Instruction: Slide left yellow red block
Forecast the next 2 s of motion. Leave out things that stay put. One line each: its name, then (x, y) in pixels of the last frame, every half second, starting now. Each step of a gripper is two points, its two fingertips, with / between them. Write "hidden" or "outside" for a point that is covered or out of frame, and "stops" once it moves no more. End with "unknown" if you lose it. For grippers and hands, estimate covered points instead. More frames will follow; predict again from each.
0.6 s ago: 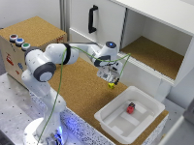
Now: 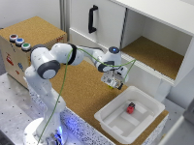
gripper: (121, 82)/(111, 77) (122, 84)/(113, 80) (119, 84)/(116, 82) (118, 85)/(117, 85) (116, 84)/(116, 84)

